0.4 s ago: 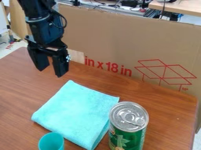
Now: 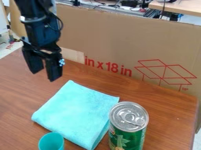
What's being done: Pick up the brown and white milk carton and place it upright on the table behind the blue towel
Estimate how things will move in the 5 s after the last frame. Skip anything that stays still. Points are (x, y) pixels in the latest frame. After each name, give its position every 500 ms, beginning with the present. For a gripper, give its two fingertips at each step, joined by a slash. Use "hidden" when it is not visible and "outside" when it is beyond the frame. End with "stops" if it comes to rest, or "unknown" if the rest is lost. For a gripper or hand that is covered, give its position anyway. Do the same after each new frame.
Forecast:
brown and white milk carton: hidden hidden hidden hidden hidden hidden hidden hidden (0, 87) (9, 79) (23, 67)
black robot gripper: (35, 73)/(52, 81) outside outside outside outside outside outside outside outside outside (5, 54)/(15, 57)

